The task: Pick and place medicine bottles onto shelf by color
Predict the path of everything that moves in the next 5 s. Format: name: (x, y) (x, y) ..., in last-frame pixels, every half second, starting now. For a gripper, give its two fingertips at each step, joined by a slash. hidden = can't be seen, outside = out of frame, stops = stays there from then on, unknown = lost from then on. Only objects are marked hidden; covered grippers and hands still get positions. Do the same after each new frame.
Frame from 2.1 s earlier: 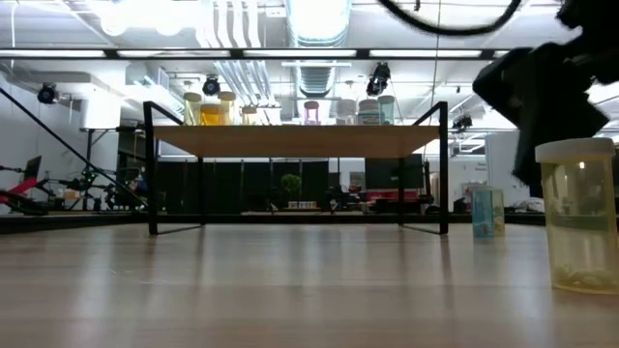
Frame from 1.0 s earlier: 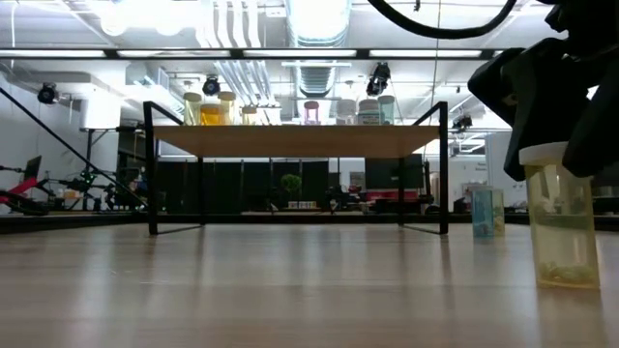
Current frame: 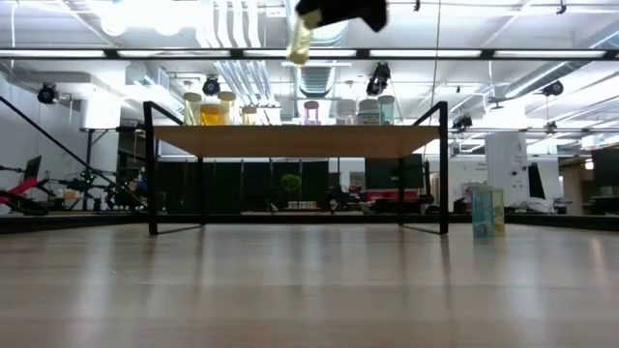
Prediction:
yellow pill bottle with white cap: (304, 39) (289, 90) (281, 107) stops
robot's right gripper: (301, 28)/(306, 38) (284, 82)/(292, 87) (274, 98)/(283, 102) (272, 92)/(287, 98) outside/(337, 12) (486, 44)/(501, 59) (507, 139)/(506, 144) (484, 184)/(487, 183) (476, 197)/(481, 197) (472, 203)/(479, 205) (473, 208)/(477, 208)

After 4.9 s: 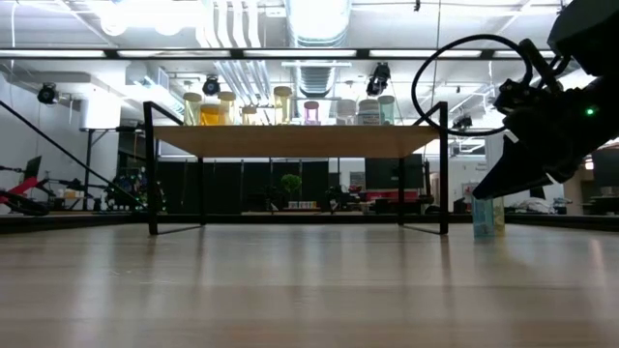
blue pill bottle: (483, 212) (473, 187) (380, 65) (328, 74) (328, 88) (329, 103) stops
robot's right gripper: (473, 208)/(478, 208) (465, 180)/(467, 184) (361, 21)/(367, 32) (325, 86)/(334, 90) (326, 96)/(335, 100) (320, 103)/(332, 108) (318, 98)/(338, 105) (323, 24)/(340, 41) (447, 40)/(467, 51) (487, 132)/(512, 139) (485, 183)/(511, 191)

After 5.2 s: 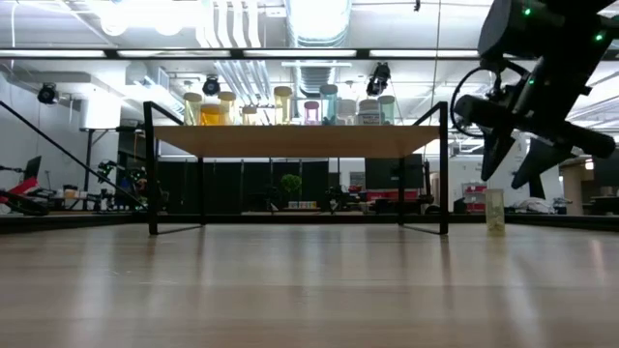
yellow pill bottle with white cap: (495, 212) (495, 212) (496, 212) (498, 187) (481, 108) (420, 48) (383, 47) (374, 63) (365, 79) (372, 59) (392, 74)
robot's right gripper: (480, 189)/(506, 197) (479, 204)/(505, 209) (479, 211)/(498, 214) (483, 204)/(496, 206) (473, 110)/(483, 114) (420, 23)/(428, 31) (368, 82)/(378, 85) (356, 93)/(365, 96) (358, 80)/(367, 83) (361, 45)/(368, 51) (393, 72)/(399, 78)

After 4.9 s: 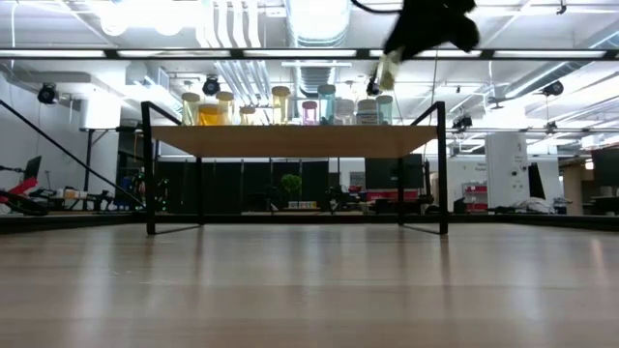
yellow pill bottle with white cap: (390, 69) (403, 98) (401, 104) stops
robot's left gripper: outside outside outside outside outside outside outside outside outside outside (612, 190)/outside
robot's right gripper: (384, 64)/(390, 71) (397, 97)/(404, 100) (394, 104)/(401, 106) (391, 102)/(404, 108) (385, 63)/(398, 74) outside outside outside outside outside outside

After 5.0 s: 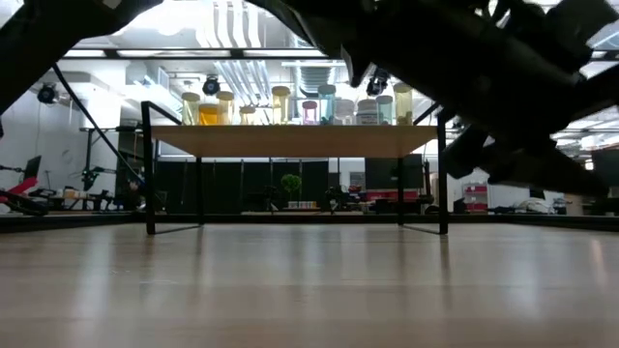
orange pill bottle: hidden hidden hidden (600, 87) (377, 2) (309, 18) (293, 82) (299, 97) (299, 96) (301, 102) (308, 111)
robot's left gripper: (612, 190)/outside outside outside (589, 71)/outside outside (312, 4)/outside (295, 69)/(295, 64) (300, 87)/(299, 79) (301, 81)/(301, 73) (299, 98)/(299, 89) (305, 113)/(307, 107)

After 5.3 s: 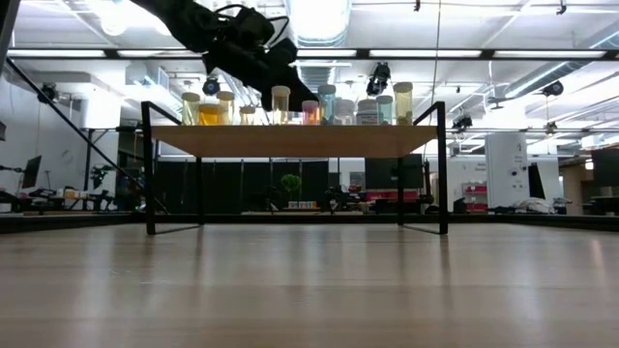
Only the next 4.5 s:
robot's left gripper: (314, 108)/(317, 102) (312, 119)/(316, 112) (309, 106)/(314, 97) (306, 9)/outside outside outside outside outside outside outside
robot's right gripper: outside outside outside outside outside outside outside outside outside outside/(558, 27)

